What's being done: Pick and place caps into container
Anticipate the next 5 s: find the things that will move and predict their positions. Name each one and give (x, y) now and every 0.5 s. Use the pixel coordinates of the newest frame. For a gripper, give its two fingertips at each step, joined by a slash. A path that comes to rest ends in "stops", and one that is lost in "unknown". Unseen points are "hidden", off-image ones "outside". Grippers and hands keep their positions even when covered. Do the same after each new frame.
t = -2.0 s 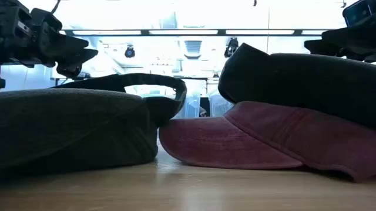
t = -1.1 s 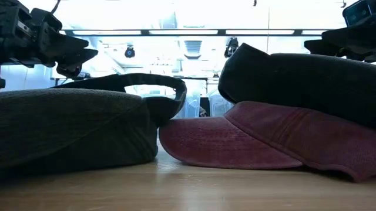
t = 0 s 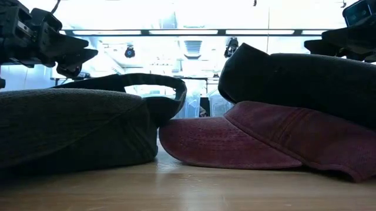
dark grey visor cap: (314, 85) (314, 85) (314, 85) (314, 85) (314, 85) (314, 85) (314, 85) (314, 85) (314, 85) (312, 76) (306, 50)
maroon visor cap: (279, 139) (279, 139) (279, 139) (279, 139) (279, 139) (279, 139) (279, 139) (279, 139) (279, 139) (278, 134) (276, 118)
robot's right gripper: (321, 36)/(306, 44) (321, 36)/(305, 44) (321, 37)/(306, 44) (321, 36)/(306, 44) (321, 36)/(306, 44) (313, 44)/(301, 45) (309, 24)/(298, 36) outside/(298, 17) (321, 51)/(327, 72) outside (358, 113)/(353, 132)

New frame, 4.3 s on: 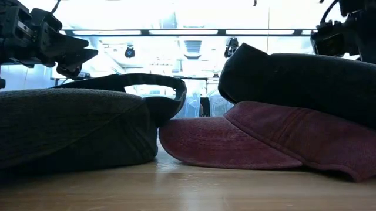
dark grey visor cap: (314, 85) (308, 59) (303, 33) (297, 7) (300, 41) (303, 74) (306, 101) (307, 102) (312, 89) (319, 34) (271, 21)
maroon visor cap: (279, 139) (277, 123) (274, 107) (272, 91) (277, 107) (281, 122) (285, 135) (286, 135) (295, 136) (327, 138) (303, 138)
robot's right gripper: (370, 70)/(372, 89) (369, 111)/(364, 130) (354, 115)/(353, 120) (310, 16)/(310, 16) (316, 35)/(316, 35) (355, 91)/(356, 100) outside outside outside outside (270, 18)/(270, 18)

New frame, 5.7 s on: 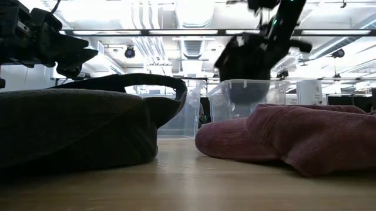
dark grey visor cap: (248, 67) (242, 108) stops
dark grey visor cap: (79, 124) (79, 124) (79, 124) (79, 124) (79, 124) (79, 124) (79, 124) (83, 116) (99, 73) (115, 30) (149, 30)
robot's left gripper: (94, 55)/(86, 48) (94, 55)/(86, 48) (94, 55)/(86, 48) (89, 19)/(81, 3) (97, 25)/(93, 9) (47, 57)/(48, 40) (5, 79)/(6, 56) (1, 81)/(0, 51) (10, 128)/(11, 117) (101, 27)/(101, 27) (132, 25)/(132, 25)
robot's right gripper: (264, 72)/(265, 72) (249, 79)/(253, 80) (263, 34)/(262, 42) (275, 58)/(273, 67) (274, 58)/(273, 67) (275, 59)/(275, 68) (275, 64)/(274, 72) (281, 71)/(279, 78) (288, 72)/(284, 79) (256, 43)/(256, 53) (215, 5)/(220, 24)

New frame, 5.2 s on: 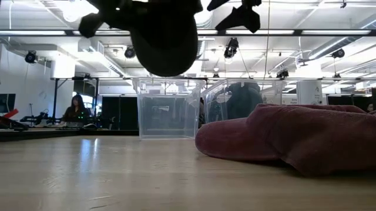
dark grey visor cap: (163, 30) (187, 21) (196, 26) (220, 39) (234, 79) (230, 103) (230, 103) (230, 103) (230, 103) (230, 103) hidden
maroon visor cap: (298, 138) (298, 138) (298, 138) (298, 138) (298, 138) (298, 138) (298, 138) (296, 138) (290, 138) (283, 138) (268, 132)
clear plastic bin: (244, 108) (244, 108) (244, 108) (244, 108) (242, 108) (236, 108) stops
robot's left gripper: (141, 29)/(141, 29) (160, 20)/(160, 20) (165, 17)/(168, 13) (144, 38)/(150, 32) (141, 39)/(147, 33) (126, 49)/(132, 44) (125, 50)/(131, 45) (143, 61)/(146, 49) (144, 94)/(150, 81) (172, 110)/(178, 100) (177, 107)/(182, 96)
robot's right gripper: (209, 12)/(216, 29) (207, 18)/(215, 30) (211, 34)/(213, 37) (244, 39)/(244, 39) (251, 69)/(251, 69) (250, 93)/(255, 93) (255, 45)/(262, 50) (312, 59)/(316, 72) (301, 91)/(311, 109) (272, 140)/(280, 150) (224, 135)/(233, 144)

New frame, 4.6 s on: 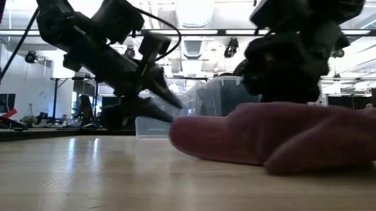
maroon visor cap: (282, 138) (264, 130) (246, 123) (213, 109) (166, 61) (157, 72) (161, 92) (158, 99) (156, 106) stops
robot's left gripper: (175, 108)/(180, 97) (173, 111)/(179, 99) (174, 102)/(178, 92) (171, 55)/(171, 55) outside (146, 35)/(146, 35) (157, 58)/(159, 56) (148, 5)/(149, 4) outside outside (97, 14)/(95, 11)
robot's right gripper: (259, 138)/(268, 148) (215, 132)/(224, 141) (211, 131)/(220, 140) (233, 74)/(235, 84) outside (251, 7)/(255, 16) (244, 21)/(249, 29) outside outside outside/(286, 5) outside/(305, 15)

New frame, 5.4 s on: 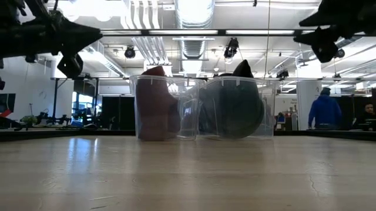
robot's left gripper: (100, 38)/(99, 35) (94, 52)/(93, 50) (96, 57)/(96, 56) stops
robot's right gripper: (299, 26)/(294, 39) (298, 66)/(294, 76) (307, 101)/(304, 107) (308, 101)/(304, 108) (308, 101)/(304, 108) (305, 79)/(299, 86) (301, 42)/(294, 48) (300, 47)/(293, 52) (300, 48)/(293, 53) (300, 61)/(292, 65) (302, 46)/(294, 52)

